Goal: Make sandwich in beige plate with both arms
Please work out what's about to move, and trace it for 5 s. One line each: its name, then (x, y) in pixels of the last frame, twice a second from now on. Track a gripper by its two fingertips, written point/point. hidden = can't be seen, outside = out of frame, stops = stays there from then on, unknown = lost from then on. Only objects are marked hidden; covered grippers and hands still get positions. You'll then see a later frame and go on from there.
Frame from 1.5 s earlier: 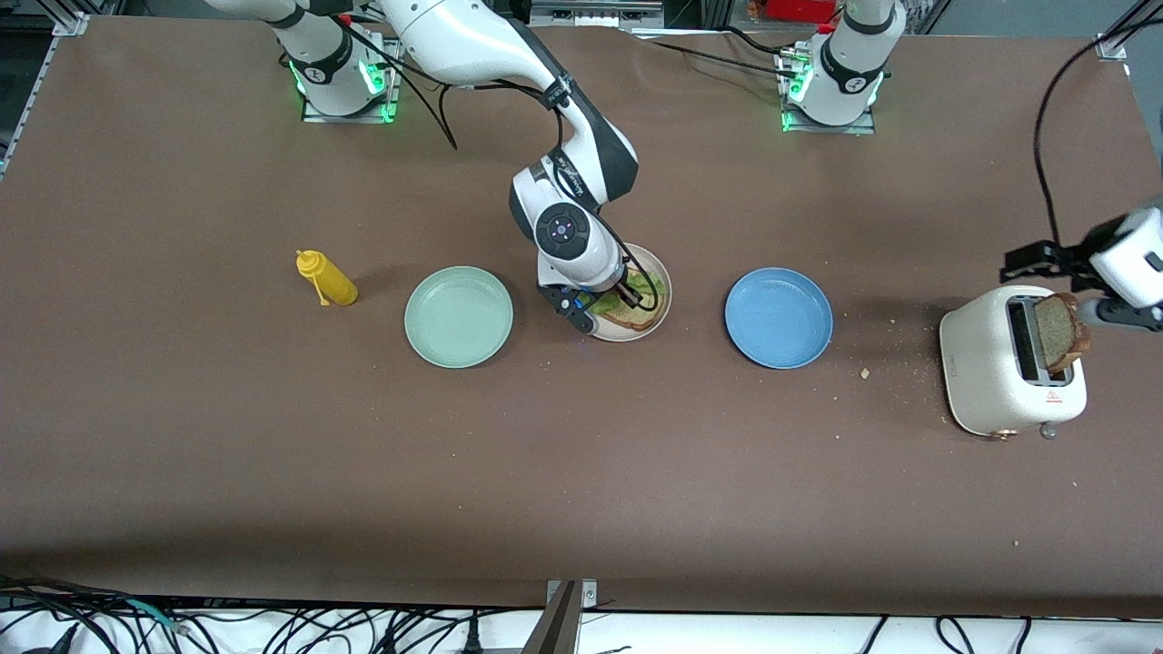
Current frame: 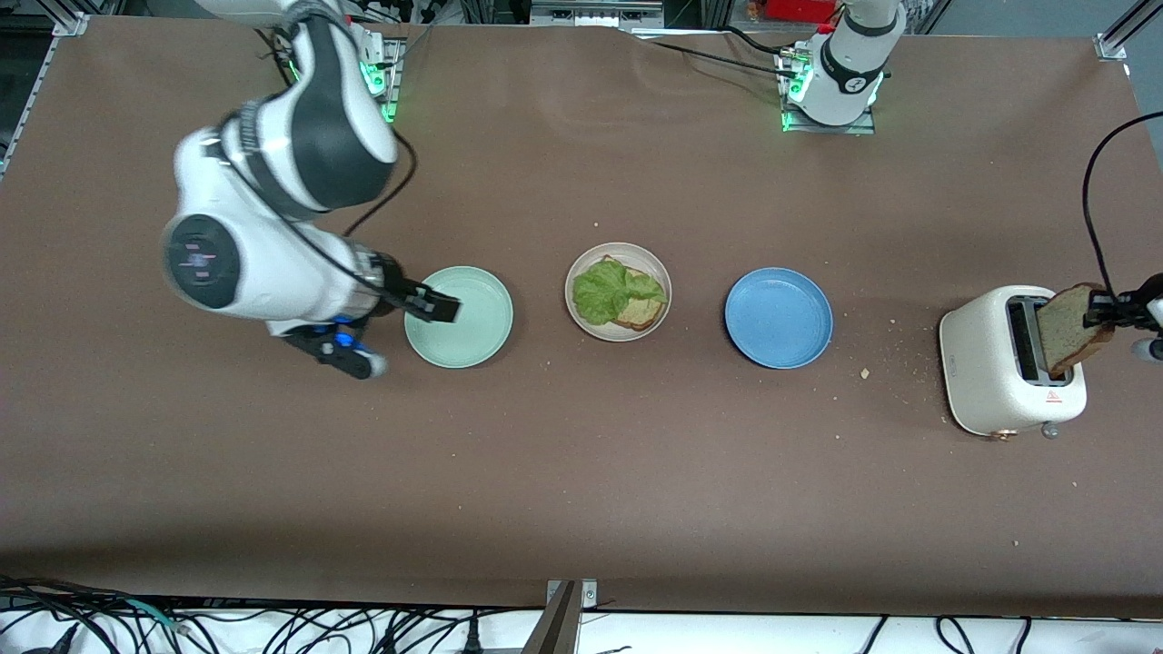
toasted bread slice: (1072, 327) (1031, 293) (854, 292) (712, 281) (634, 277) (620, 286) (627, 296) stops
robot's left gripper: (1088, 320)/(1094, 321) (1058, 283)/(1063, 285) (871, 289)/(874, 292) (726, 283)/(727, 285) (647, 280)/(648, 282) (638, 289)/(640, 297) (658, 291)/(670, 318) (701, 290)/(729, 322) (800, 280)/(853, 309) (917, 225)/(991, 246) (935, 206)/(1008, 221)
robot's right gripper: (396, 277)/(450, 302) (275, 281)/(335, 292) (196, 303)/(257, 306) (168, 332)/(234, 326) (141, 321)/(209, 317) (148, 280)/(215, 281) (153, 280)/(218, 284) (134, 281)/(199, 289) (88, 280)/(158, 290) (99, 273)/(169, 283) (106, 273)/(176, 282)

